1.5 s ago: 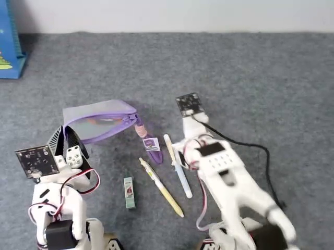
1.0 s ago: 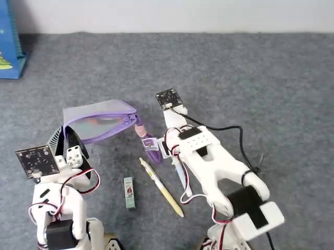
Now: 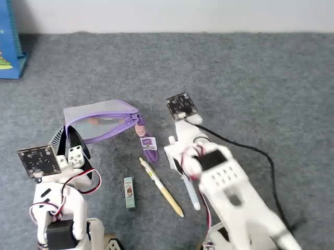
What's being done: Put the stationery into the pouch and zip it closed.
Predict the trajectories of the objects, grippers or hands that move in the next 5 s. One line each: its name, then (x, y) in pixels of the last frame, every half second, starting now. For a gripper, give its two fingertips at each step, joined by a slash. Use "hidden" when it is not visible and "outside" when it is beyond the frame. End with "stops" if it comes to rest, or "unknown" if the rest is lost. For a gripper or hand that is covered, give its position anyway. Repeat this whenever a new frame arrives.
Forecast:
translucent pouch with purple zipper: (100, 121) (102, 121) (103, 120) (104, 120) (104, 120) (104, 120) (104, 120) (103, 124) (106, 121) (116, 123) (118, 123)
light blue and white pen: (184, 173) (170, 150) (156, 127) (140, 107) (131, 92) (125, 86) (118, 88) (127, 118) (139, 129) (138, 132) (130, 129)
left gripper: (65, 125)/(69, 126) (67, 125)/(71, 125) (69, 124)/(73, 125) (70, 124)/(75, 125) (70, 124)/(75, 125) (70, 124)/(75, 125) (70, 124)/(75, 125) (72, 125)/(77, 127) (72, 127)/(77, 128) (85, 129)/(90, 131) (88, 130)/(93, 132)
right gripper: (175, 159)/(183, 156) (165, 133)/(175, 129) (154, 106)/(168, 102) (140, 84)/(155, 79) (127, 66)/(139, 61) (118, 57)/(130, 52) (109, 59)/(119, 54) (125, 98)/(137, 93) (145, 128)/(154, 121) (143, 134)/(152, 127) (134, 133)/(143, 126)

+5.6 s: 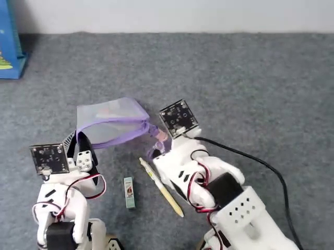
translucent pouch with purple zipper: (111, 122) (97, 124) (95, 124) (91, 124) (92, 124) (106, 123) (115, 123) stops
light blue and white pen: (112, 113) hidden hidden hidden (98, 121) hidden hidden hidden hidden hidden hidden
yellow pen: (161, 187) (161, 187) (161, 187) (161, 190) (165, 184) (164, 160) (157, 138) (142, 119) (129, 107) (134, 118) (144, 134)
left gripper: (76, 130)/(80, 131) (58, 132)/(63, 132) (58, 132)/(63, 132) (58, 132)/(63, 133) (61, 132)/(66, 132) (75, 130)/(80, 131) (83, 129)/(88, 130) stops
right gripper: (155, 150)/(175, 140) (169, 165)/(189, 155) (145, 178)/(162, 167) (148, 177)/(158, 171) (155, 171)/(162, 167) (157, 156)/(166, 151) (152, 135)/(163, 129) (137, 112)/(149, 106) (124, 100)/(136, 94) (131, 112)/(142, 107) (143, 134)/(154, 129)

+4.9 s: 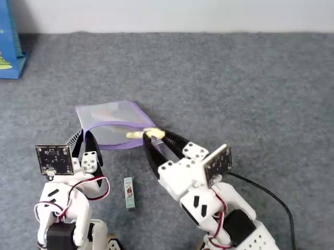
translucent pouch with purple zipper: (115, 124) (115, 126) (114, 124) (97, 124) (81, 125) (74, 126) (69, 126) (67, 126) (69, 126) (69, 126) (71, 125)
light blue and white pen: hidden hidden hidden (94, 123) (82, 124) (74, 125) (69, 125) (67, 125) (68, 125) (69, 125) (71, 125)
yellow pen: (146, 134) (135, 136) (133, 131) (111, 126) (93, 124) (87, 124) (83, 123) (82, 123) (83, 123) (83, 122) (86, 122)
mint green eraser: (129, 193) (129, 193) (129, 193) (129, 193) (129, 193) (129, 193) (129, 193) (131, 192) (135, 191) (138, 190) (142, 191)
left gripper: (83, 129)/(88, 130) (83, 129)/(88, 130) (85, 129)/(90, 131) (59, 130)/(64, 130) (40, 133)/(45, 132) (36, 134)/(41, 133) (36, 134)/(41, 133) (36, 134)/(41, 133) (36, 134)/(41, 133) (36, 134)/(41, 133) (38, 133)/(44, 132)
right gripper: (145, 133)/(157, 128) (135, 136)/(144, 131) (131, 139)/(152, 129) (148, 155)/(173, 143) (147, 172)/(168, 161) (137, 178)/(154, 169) (126, 182)/(141, 174) (126, 182)/(140, 175) (133, 181)/(148, 172) (134, 182)/(150, 172) (136, 184)/(147, 179)

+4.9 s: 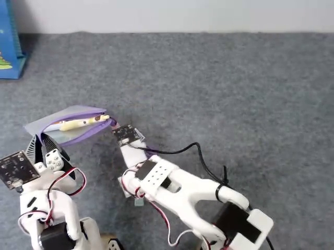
translucent pouch with purple zipper: (69, 126) (80, 123) (103, 123) (113, 124) (117, 124) stops
light blue and white pen: (69, 125) (80, 123) (105, 120) hidden hidden hidden hidden hidden hidden hidden hidden
yellow pen: (83, 122) (94, 121) (118, 124) (129, 128) (133, 129) stops
mint green eraser: (138, 191) (159, 193) (172, 168) (171, 141) (147, 125) (129, 124) (132, 131) (134, 136) (127, 132) (127, 131) (125, 130)
left gripper: (36, 134)/(41, 133) (48, 131)/(53, 130) (71, 126)/(76, 126) (83, 125)/(88, 126) (88, 125)/(93, 127) (89, 125)/(94, 127) (89, 125)/(94, 127) (89, 125)/(94, 127) (89, 126)/(94, 128) (89, 126)/(94, 128) (85, 125)/(90, 127)
right gripper: (132, 184)/(144, 180) (151, 183)/(163, 179) (162, 160)/(175, 155) (161, 135)/(174, 127) (139, 119)/(152, 110) (122, 118)/(134, 109) (125, 127)/(135, 118) (127, 133)/(137, 125) (119, 130)/(129, 122) (133, 135)/(149, 123) (162, 142)/(181, 132)

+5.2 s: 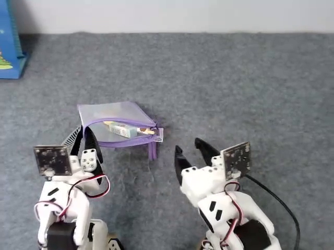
translucent pouch with purple zipper: (116, 124) (141, 130) (137, 134) (136, 133) (136, 133) (136, 133) (137, 132) (140, 131) (152, 123) (163, 121) (174, 118)
light blue and white pen: hidden hidden (135, 132) (135, 131) (135, 131) (135, 130) (136, 129) (136, 130) hidden hidden (165, 119)
yellow pen: (130, 128) (151, 143) (147, 141) (145, 139) (144, 138) (143, 138) (142, 137) (145, 137) (157, 138) (163, 135) (168, 132)
mint green eraser: (124, 130) (142, 140) (138, 140) (137, 138) (136, 137) (135, 137) (135, 136) (138, 136) (149, 134) hidden hidden
left gripper: (82, 125)/(87, 127) (91, 119)/(97, 121) (99, 118)/(104, 120) (99, 116)/(104, 118) (99, 116)/(104, 118) (99, 116)/(104, 118) (99, 116)/(104, 118) (105, 116)/(113, 119) (132, 119)/(149, 124) (152, 133)/(167, 141) (171, 147)/(185, 159)
right gripper: (177, 145)/(197, 138) (191, 146)/(210, 144) (182, 153)/(201, 149) (171, 165)/(188, 156) (168, 166)/(185, 160) (162, 163)/(175, 160) (165, 157)/(177, 156) (171, 156)/(183, 154) (168, 164)/(181, 161) stops

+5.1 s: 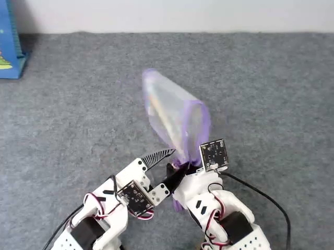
translucent pouch with purple zipper: (176, 117) (198, 124) (202, 121) (214, 114) (228, 114) (221, 127) (212, 139) (205, 141) (210, 141) (216, 142) (213, 147)
light blue and white pen: (165, 119) (197, 120) (201, 119) hidden hidden hidden hidden hidden hidden hidden hidden
yellow pen: (170, 131) (212, 131) (213, 130) hidden hidden hidden hidden hidden hidden hidden hidden
mint green eraser: hidden hidden hidden hidden hidden hidden hidden hidden hidden (215, 148) (212, 157)
left gripper: (175, 149)/(189, 162) (166, 145)/(180, 156) (156, 140)/(170, 149) (156, 140)/(170, 150) (161, 144)/(174, 154) (158, 140)/(175, 155) (151, 143)/(176, 166) (149, 142)/(177, 165) (149, 140)/(179, 161) (146, 138)/(176, 158) (141, 136)/(172, 154)
right gripper: (169, 164)/(181, 161) (178, 155)/(190, 155) (186, 147)/(199, 146) (206, 129)/(218, 124) (228, 123)/(241, 119) (216, 151)/(228, 145) (209, 179)/(220, 172) (205, 185)/(218, 178) (213, 164)/(227, 158) (224, 126)/(240, 123) (223, 111)/(240, 108)

